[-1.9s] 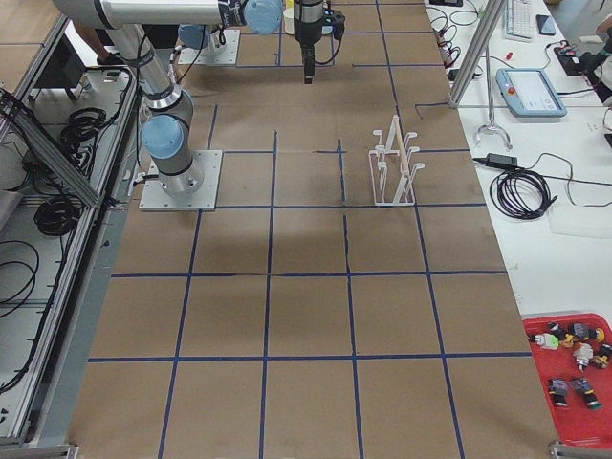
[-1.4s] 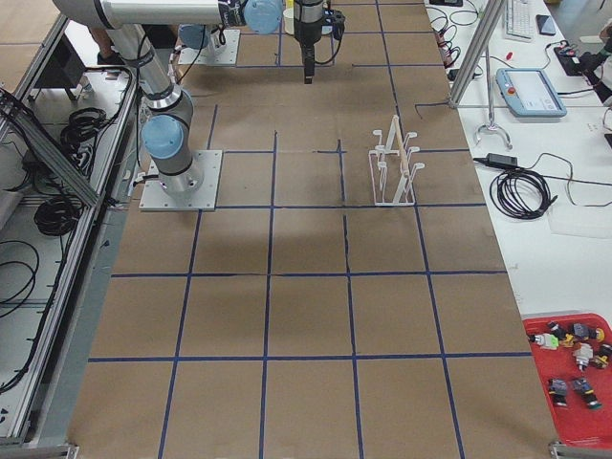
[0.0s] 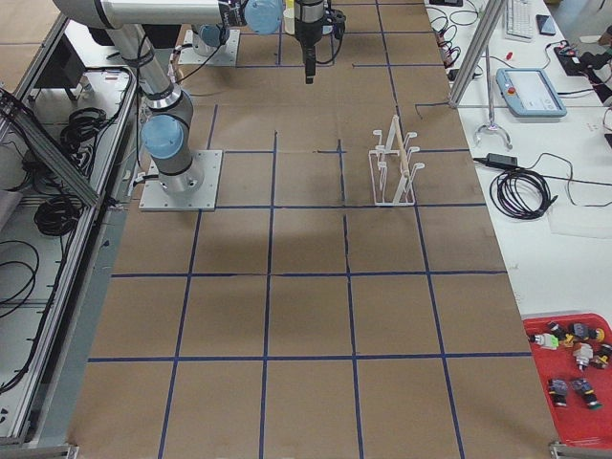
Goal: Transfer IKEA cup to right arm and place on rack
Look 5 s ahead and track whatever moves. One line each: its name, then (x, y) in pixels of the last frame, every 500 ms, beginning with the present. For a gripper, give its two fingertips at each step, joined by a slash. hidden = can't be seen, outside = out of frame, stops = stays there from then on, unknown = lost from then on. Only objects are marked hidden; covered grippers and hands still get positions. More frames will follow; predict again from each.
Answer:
robot's left gripper: outside outside outside (329, 3)/(329, 14) (325, 12)/(325, 23) (325, 15)/(325, 25) (326, 21)/(326, 22) (328, 13)/(328, 13) outside outside outside
robot's right gripper: (308, 64)/(309, 83) (307, 64)/(309, 83) (307, 64)/(309, 83) (307, 64)/(309, 83) (307, 64)/(309, 83) (308, 64)/(310, 83) (309, 63)/(311, 83) (324, 56)/(325, 77) (343, 32)/(339, 59) (350, 4)/(339, 33) (353, 9)/(340, 37)

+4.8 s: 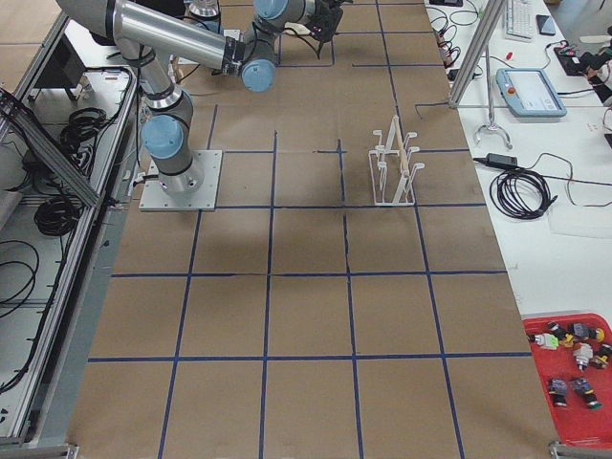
light blue cup: hidden hidden hidden (374, 14) (370, 22) (367, 31) (365, 38) (365, 43) stops
robot's left gripper: outside outside outside (369, 9)/(369, 9) (358, 22)/(358, 22) (358, 32)/(357, 32) stops
robot's right gripper: (352, 4)/(338, 32) (356, 11)/(344, 38) (357, 9)/(346, 35) (361, 21)/(349, 46) (368, 31)/(353, 53) (370, 36)/(355, 56) (372, 39)/(356, 60) (374, 35)/(360, 56) (376, 35)/(362, 55) stops

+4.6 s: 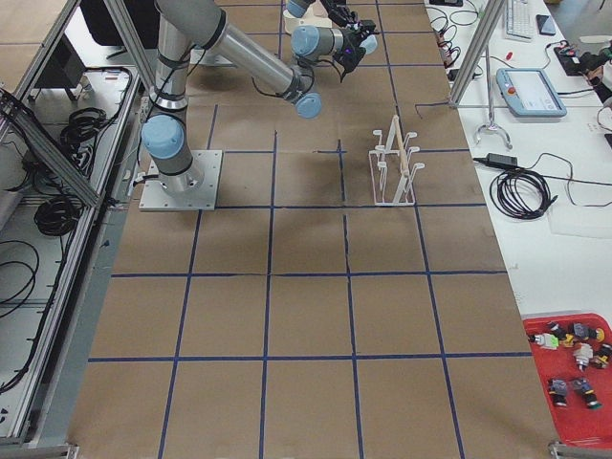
light blue cup: (366, 43) (366, 43) (366, 43) (367, 43) (366, 41) (365, 40) (369, 43) (379, 50) (389, 57) (402, 70) (416, 86)
robot's left gripper: (358, 35)/(358, 35) (358, 35)/(358, 35) (359, 35)/(358, 35) (359, 35)/(358, 35) (360, 35)/(359, 35) (365, 32)/(355, 30) (367, 21)/(352, 19) outside outside (379, 4)/(381, 6) outside/(372, 7)
robot's right gripper: (378, 34)/(363, 55) (379, 33)/(364, 54) (377, 32)/(363, 53) (377, 32)/(365, 50) (375, 30)/(364, 46) (374, 30)/(363, 45) (374, 29)/(363, 45) (385, 32)/(376, 50) (395, 45)/(393, 66) (405, 69)/(408, 86) (429, 85)/(432, 103)

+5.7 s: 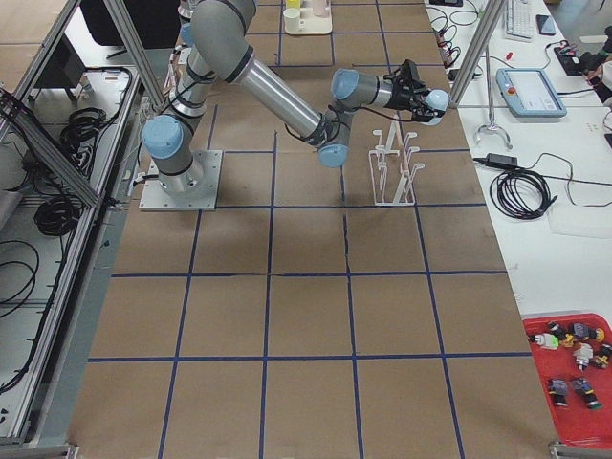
light blue cup: (434, 106) (428, 116) (424, 120) (420, 124) (416, 130) (410, 145) stops
robot's left gripper: outside outside outside outside outside (296, 4)/(296, 13) (296, 14)/(295, 23) (294, 19)/(294, 29) (293, 16)/(293, 27) (294, 20)/(294, 21) (298, 12)/(298, 13)
robot's right gripper: (440, 98)/(444, 114) (433, 108)/(437, 124) (429, 114)/(434, 130) (424, 119)/(428, 135) (422, 118)/(426, 135) (422, 112)/(427, 134) (428, 90)/(434, 113) (418, 53)/(423, 80) (403, 33)/(402, 62) (393, 36)/(385, 63) (390, 40)/(380, 66)

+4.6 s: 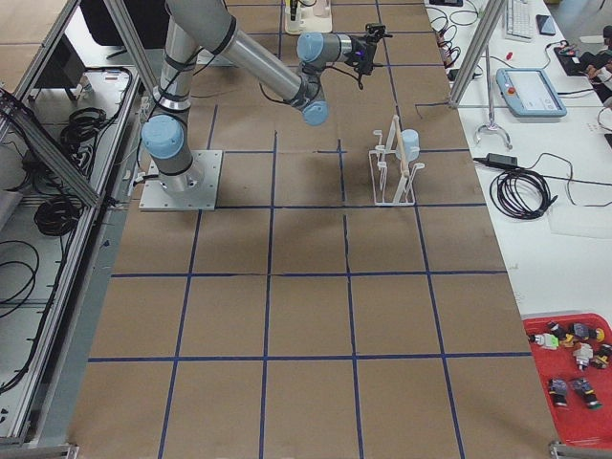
white cup: (293, 14) hidden hidden hidden hidden (394, 0) (387, 9) (379, 19) (373, 28) (369, 36) (369, 36)
robot's left gripper: (295, 19)/(295, 19) (300, 7)/(300, 7) outside outside outside outside (375, 12)/(375, 12) (370, 21)/(370, 21) (367, 28)/(366, 28) (360, 31)/(360, 31) (359, 31)/(359, 31)
robot's right gripper: (391, 38)/(382, 65) (390, 41)/(380, 66) (390, 40)/(380, 66) (391, 35)/(381, 61) (390, 30)/(381, 57) (389, 28)/(380, 55) (389, 29)/(379, 55) (385, 28)/(372, 51) stops

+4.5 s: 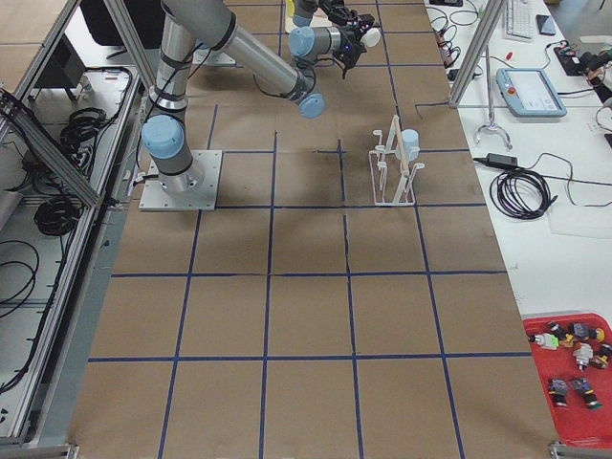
robot's left gripper: (360, 31)/(360, 31) (359, 31)/(359, 31) (359, 31)/(359, 31) (359, 31)/(359, 31) (360, 31)/(359, 31) (360, 31)/(360, 31) (360, 31)/(360, 31) (361, 30)/(360, 30) (363, 29)/(362, 29) (368, 27)/(359, 28) (370, 21)/(356, 22)

